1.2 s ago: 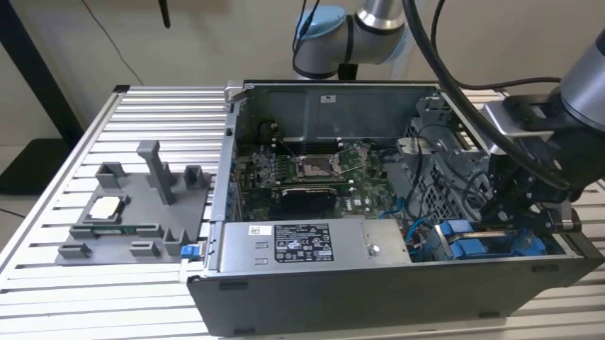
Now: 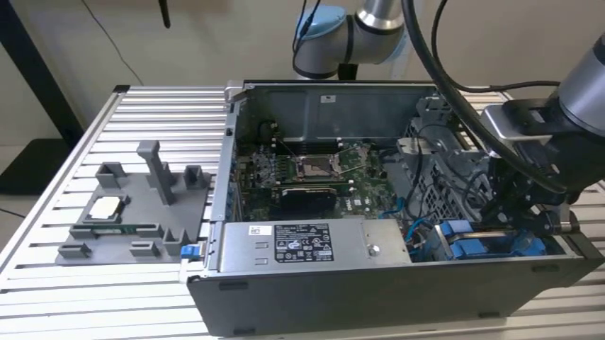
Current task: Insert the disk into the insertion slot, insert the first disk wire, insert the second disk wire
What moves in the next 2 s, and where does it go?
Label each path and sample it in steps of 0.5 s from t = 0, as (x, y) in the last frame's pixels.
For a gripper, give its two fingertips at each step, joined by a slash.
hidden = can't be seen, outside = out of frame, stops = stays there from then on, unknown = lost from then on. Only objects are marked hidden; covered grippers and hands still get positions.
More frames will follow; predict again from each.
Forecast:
gripper: (490, 218)/(492, 222) (490, 212)/(495, 221) (496, 204)/(501, 213) (499, 200)/(504, 210) (502, 196)/(507, 206)

